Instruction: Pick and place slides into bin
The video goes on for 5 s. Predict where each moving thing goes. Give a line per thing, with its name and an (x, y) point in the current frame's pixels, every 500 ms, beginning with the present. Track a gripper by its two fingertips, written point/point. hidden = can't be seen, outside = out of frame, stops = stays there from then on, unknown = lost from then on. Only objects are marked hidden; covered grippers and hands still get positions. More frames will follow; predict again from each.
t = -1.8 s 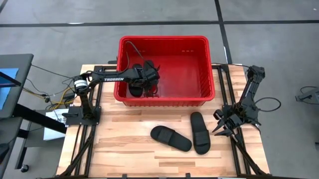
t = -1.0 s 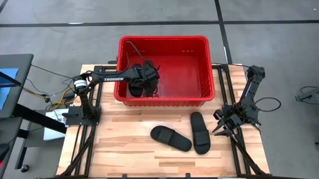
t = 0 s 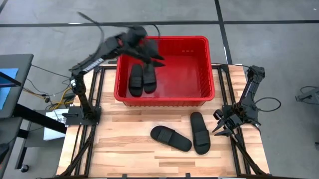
robot's left gripper: (164, 60)/(164, 65) (137, 56)/(135, 63) (126, 72)/(125, 79) (125, 93)/(123, 99) (120, 95)/(118, 101) (120, 94)/(118, 99) (121, 88)/(119, 94) (121, 87)/(119, 92) (121, 87)/(120, 93) (121, 90)/(119, 96) (121, 92)/(119, 97)
robot's right gripper: (214, 135)/(212, 132) (214, 135)/(212, 132) (214, 135)/(212, 132) (214, 135)/(212, 132) (214, 135)/(212, 132) (219, 124)/(217, 122) (228, 96)/(226, 94) (220, 98)/(220, 95) (206, 111)/(205, 108) (201, 120)/(202, 118) (206, 148)/(206, 146)

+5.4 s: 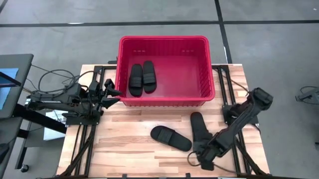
black slide sandal: (200, 133) (200, 133) (201, 133) (201, 133) (201, 133) (200, 138) (196, 146) (187, 130) (180, 111) (178, 82) (184, 56)
robot's right gripper: (201, 155)/(201, 152) (198, 156)/(198, 152) (203, 157)/(202, 150) (201, 152)/(201, 148) (201, 151)/(201, 151) (202, 156)/(202, 156) (202, 168)/(202, 168) (194, 154)/(194, 154) (192, 131)/(192, 131) (189, 102)/(189, 102) (189, 67)/(189, 67)

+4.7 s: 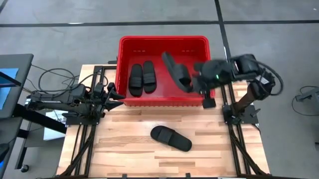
black slide sandal: (177, 73) (187, 48) (190, 55) (191, 62) (190, 67) (189, 70) (189, 72) (189, 74) (189, 76) stops
robot's right gripper: (188, 91)/(188, 91) (191, 64)/(191, 63) (195, 74)/(195, 74) (193, 76)/(193, 76) (193, 79)/(193, 79) (191, 81)/(191, 80) (191, 82)/(191, 80) (191, 84)/(190, 82) (190, 85)/(190, 80) (184, 75)/(184, 69) (180, 93)/(180, 87)

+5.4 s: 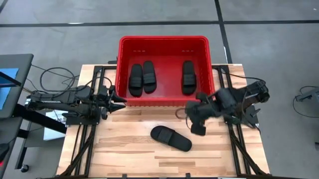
robot's left gripper: (127, 102)/(126, 106) (128, 98)/(128, 102) (130, 111)/(128, 116) (134, 119)/(132, 124) (140, 126)/(137, 130) (147, 132)/(144, 133) (151, 135)/(147, 134) (151, 134)/(147, 133) (153, 136)/(150, 135) (157, 136)/(154, 136) (155, 136)/(155, 136)
robot's right gripper: (190, 119)/(191, 114) (195, 129)/(197, 125) (191, 140)/(194, 136) (200, 140)/(203, 136) (203, 142)/(206, 138) (203, 141)/(206, 138) (206, 144)/(208, 140) (206, 145)/(208, 141) stops

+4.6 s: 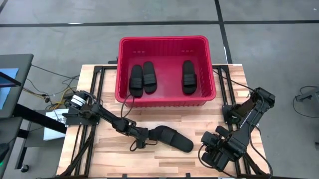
black slide sandal: (173, 139) (172, 136) (175, 131) (180, 126) (179, 124) (178, 121) (178, 119) (179, 117) (179, 116) stops
robot's left gripper: (157, 136)/(155, 136) (155, 135)/(155, 135) (158, 134)/(158, 135) (163, 142)/(162, 142) (159, 137)/(159, 137) (162, 135)/(161, 136) (164, 131)/(163, 131) (164, 130)/(164, 130) stops
robot's right gripper: (206, 146)/(208, 142) (208, 147)/(210, 143) (208, 148)/(211, 144) (208, 144)/(211, 141) (202, 137)/(205, 133) (195, 128)/(198, 124) (189, 117)/(192, 112) (183, 116)/(186, 110) (178, 119)/(181, 111) (171, 125)/(173, 119) (174, 120)/(174, 120)

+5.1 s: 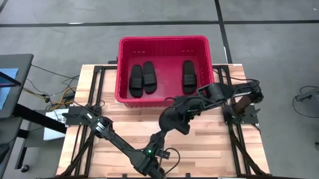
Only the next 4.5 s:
black slide sandal: (180, 113) (182, 107) (195, 91) (192, 77) (186, 71) (180, 69) (175, 67) (173, 68) (173, 76) (175, 78)
robot's left gripper: (166, 129)/(166, 129) (163, 123)/(163, 125) (159, 124)/(160, 126) (141, 110)/(143, 112) (125, 100)/(126, 103) (112, 85)/(113, 88) (104, 70)/(105, 73) (102, 66)/(104, 69) stops
robot's right gripper: (175, 118)/(175, 118) (181, 111)/(181, 111) (198, 94)/(198, 94) (193, 80)/(193, 80) (187, 75)/(187, 75) (177, 71)/(177, 71) (174, 70)/(174, 70) (174, 72)/(174, 72) (177, 83)/(177, 83) (177, 82)/(177, 82)

